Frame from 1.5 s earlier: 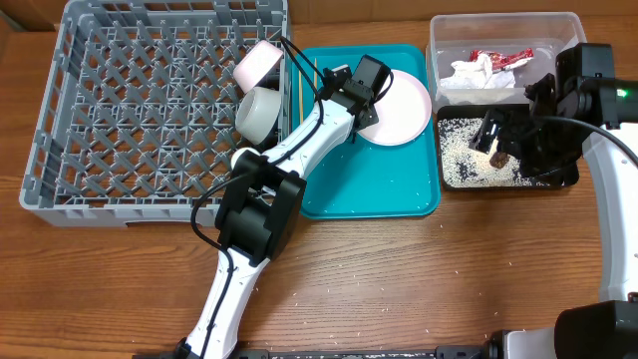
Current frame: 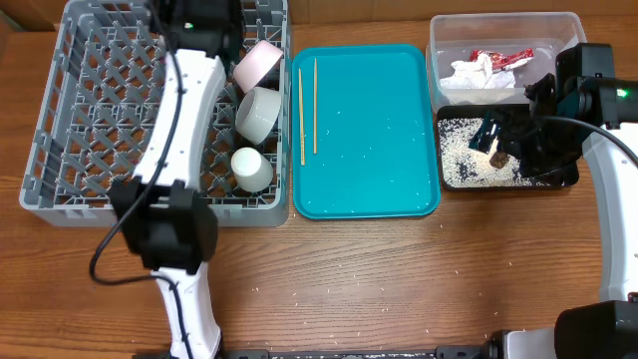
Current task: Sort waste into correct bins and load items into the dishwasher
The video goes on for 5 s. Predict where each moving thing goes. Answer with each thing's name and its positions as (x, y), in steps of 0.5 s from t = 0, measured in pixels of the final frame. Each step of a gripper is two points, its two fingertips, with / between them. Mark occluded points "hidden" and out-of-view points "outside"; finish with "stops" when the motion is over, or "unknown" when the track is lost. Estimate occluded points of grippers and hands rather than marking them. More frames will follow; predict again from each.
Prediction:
wooden chopstick: (315, 106) (315, 106) (315, 106) (315, 106) (315, 106) (316, 106) (322, 109) (315, 115) (232, 103) (214, 127) (217, 149)
robot's left gripper: (155, 9)/(155, 9) (160, 23)/(187, 32) (244, 6)/(270, 12) (326, 81)/(350, 80) (305, 104)/(326, 102) (307, 114)/(327, 113) (325, 123)/(325, 123) (326, 114)/(326, 114) (228, 109)/(228, 109) (214, 138)/(214, 138) (200, 140)/(225, 141)

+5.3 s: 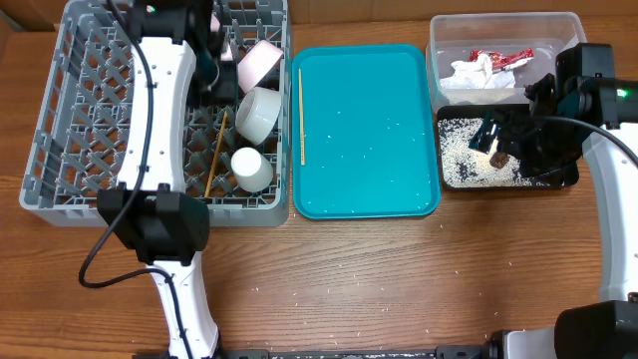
wooden chopstick: (301, 117) (301, 117) (301, 117) (301, 117) (301, 117) (301, 117) (301, 117) (301, 117) (309, 118) (321, 122) hidden
robot's left gripper: (213, 100)/(237, 99) (324, 95)/(349, 100) (302, 127)/(321, 129) (296, 124)/(316, 125) (301, 123)/(320, 123) (323, 125)/(333, 125) (297, 123)/(313, 125) (300, 123)/(316, 124) (310, 128)/(328, 128) (320, 136)/(320, 136) (241, 95)/(242, 95)

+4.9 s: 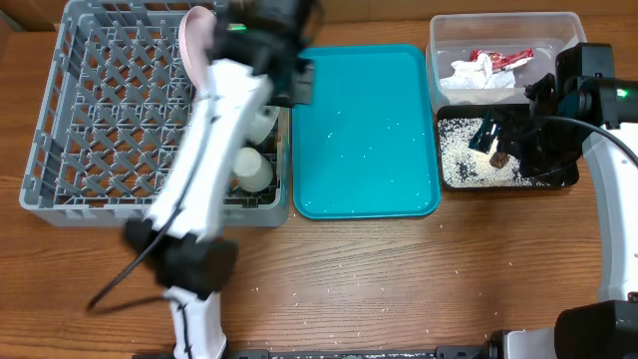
robot's left gripper: (280, 93)/(280, 93) (206, 124)/(207, 124) (193, 136)/(219, 139) (174, 119)/(204, 119) (143, 152)/(212, 147) (157, 144)/(221, 136) (162, 141)/(224, 133) stops
robot's right gripper: (471, 146)/(519, 168) (471, 146)/(519, 168) (471, 146)/(519, 168) (471, 146)/(519, 168) (471, 146)/(519, 168) (444, 158)/(497, 167) (451, 162)/(506, 170) (470, 149)/(527, 143) (451, 203)/(500, 193) (449, 208)/(497, 199) (449, 208)/(496, 199)

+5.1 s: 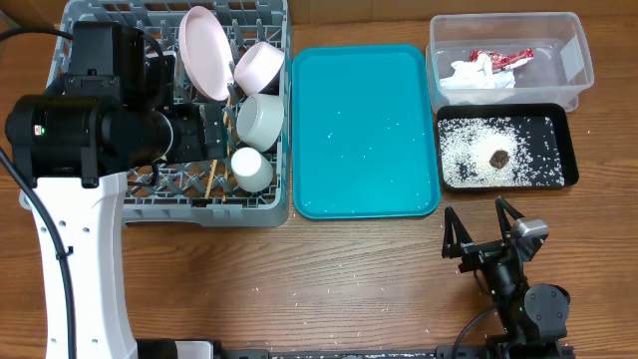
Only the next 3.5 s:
robot's left gripper: (163, 142)/(225, 134) (147, 99)/(214, 93) (161, 183)/(220, 183) (168, 203)/(227, 206) (178, 208)/(233, 213) stops

